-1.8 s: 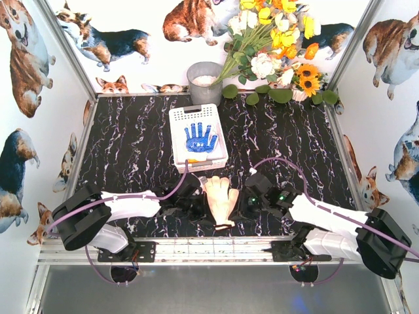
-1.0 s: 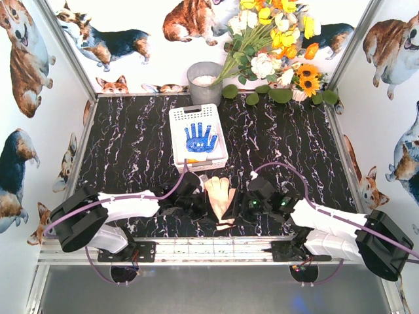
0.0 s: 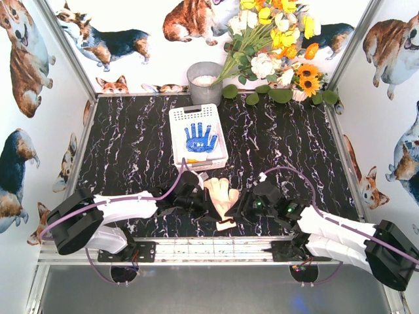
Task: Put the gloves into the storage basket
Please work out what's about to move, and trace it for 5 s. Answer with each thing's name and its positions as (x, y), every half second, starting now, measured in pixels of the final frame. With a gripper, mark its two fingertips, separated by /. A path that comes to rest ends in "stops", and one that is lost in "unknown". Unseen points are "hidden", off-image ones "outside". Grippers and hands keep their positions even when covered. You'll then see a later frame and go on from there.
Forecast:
cream work glove: (222, 202) (222, 203) (222, 203) (222, 203) (222, 204) (221, 204) (217, 206) (217, 206) (215, 206) (214, 205) (211, 202)
left gripper: (221, 219)/(217, 222) (220, 223)/(216, 226) (218, 227)/(214, 229) (218, 228)/(214, 229) (217, 218)/(212, 220) (218, 214)/(211, 214) (215, 215)/(207, 214) (221, 213)/(213, 213) (218, 215)/(211, 213) (215, 213)/(206, 212) (212, 205)/(198, 211)
right gripper: (225, 215)/(231, 218) (226, 218)/(232, 220) (228, 219)/(232, 222) (229, 219)/(234, 222) (230, 224)/(234, 225) (232, 224)/(236, 224) (228, 218)/(234, 219) (223, 212)/(234, 213) (221, 214)/(231, 215) (219, 215)/(228, 216) (217, 211)/(226, 213)

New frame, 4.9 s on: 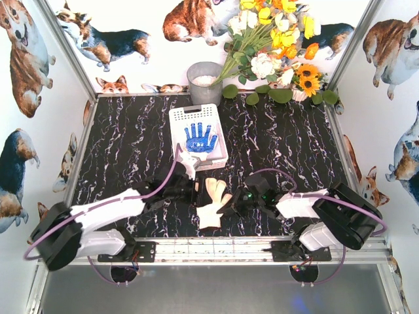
cream work glove: (211, 203) (210, 199) (210, 196) (210, 196) (210, 196) (212, 197) (214, 192) hidden hidden hidden hidden
left gripper: (211, 201)/(198, 206) (214, 217)/(201, 229) (218, 217)/(206, 231) (223, 207)/(213, 219) (226, 203)/(215, 215) (225, 202)/(215, 214) (222, 196)/(212, 209) (217, 172)/(207, 185) (211, 140)/(200, 150) (206, 124)/(196, 133) (207, 119)/(196, 128)
right gripper: (217, 213)/(226, 214) (217, 207)/(224, 209) (219, 200)/(224, 206) (221, 195)/(226, 203) (220, 192)/(225, 201) (219, 189)/(224, 199) (219, 182)/(224, 192) (216, 157)/(220, 169) (210, 123)/(213, 137) (208, 117)/(210, 124) (206, 114)/(209, 121)

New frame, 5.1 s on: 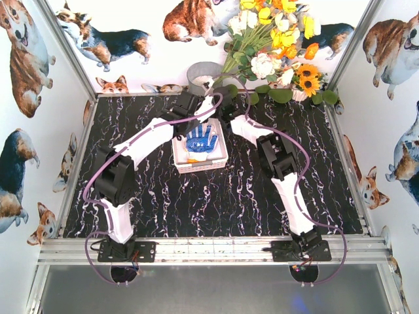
cream work glove: hidden hidden hidden hidden hidden hidden (208, 141) (206, 143) (202, 145) (201, 146) (199, 146)
left gripper: (207, 118)/(196, 128) (208, 127)/(197, 135) (212, 134)/(200, 142) (214, 139)/(202, 148) (215, 142)/(201, 153) (217, 146)/(199, 159) (219, 151)/(198, 165) (222, 151)/(201, 167) (210, 131)/(195, 153) (207, 139)/(196, 152) (205, 150)/(198, 151)
right gripper: (206, 114)/(209, 120) (207, 123)/(210, 129) (210, 128)/(214, 133) (213, 130)/(217, 136) (215, 131)/(218, 137) (216, 131)/(219, 138) (217, 133)/(221, 139) (214, 114)/(218, 132) (218, 106)/(217, 130) (216, 120)/(214, 146) (213, 135)/(211, 163)

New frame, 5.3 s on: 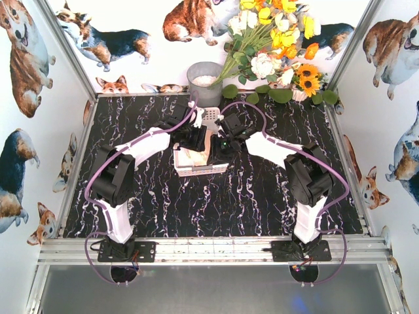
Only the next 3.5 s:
left gripper: (204, 150)/(198, 151) (204, 150)/(198, 151) (203, 152)/(197, 153) (201, 139)/(196, 148) (193, 115)/(187, 139) (131, 143)/(106, 154) (136, 151)/(104, 154) (142, 154)/(107, 154)
right gripper: (212, 137)/(208, 164) (211, 136)/(206, 161) (210, 135)/(205, 160) (218, 128)/(213, 153) (236, 119)/(234, 143) (284, 147)/(308, 147) (279, 155)/(310, 154) (274, 158)/(306, 157)

